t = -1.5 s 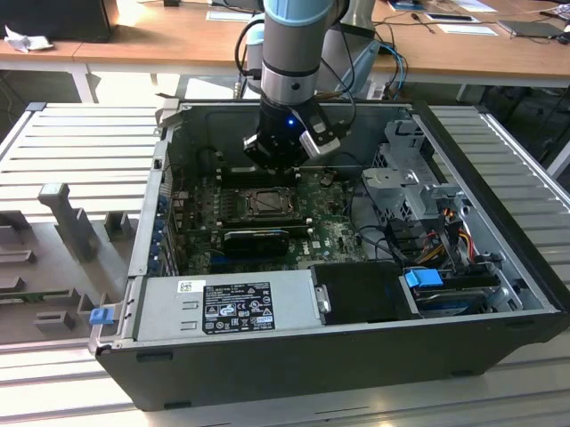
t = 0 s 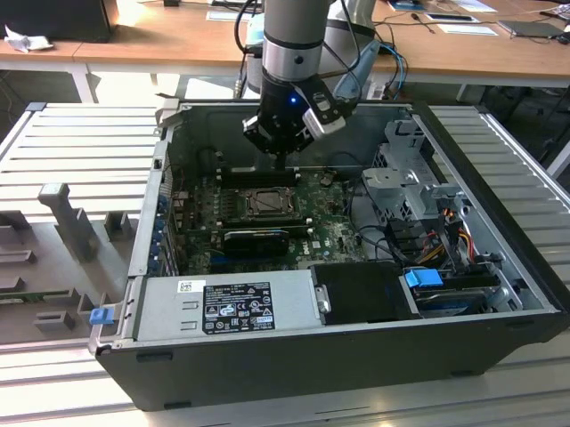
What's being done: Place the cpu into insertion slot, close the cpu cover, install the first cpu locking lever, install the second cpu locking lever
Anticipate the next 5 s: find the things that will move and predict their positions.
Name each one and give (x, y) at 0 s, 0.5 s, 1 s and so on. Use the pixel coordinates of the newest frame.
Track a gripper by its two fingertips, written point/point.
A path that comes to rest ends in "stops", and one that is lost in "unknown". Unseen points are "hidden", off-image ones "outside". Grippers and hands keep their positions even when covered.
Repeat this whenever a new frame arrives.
gripper: (279, 170)/(279, 170) (280, 175)/(280, 175) (282, 189)/(282, 189) (282, 199)/(282, 199) (282, 202)/(282, 202) (280, 204)/(279, 204) (269, 208)/(268, 208) (259, 213)/(259, 213) (256, 216)/(256, 216) (253, 216)/(253, 216) (251, 219)/(250, 219)

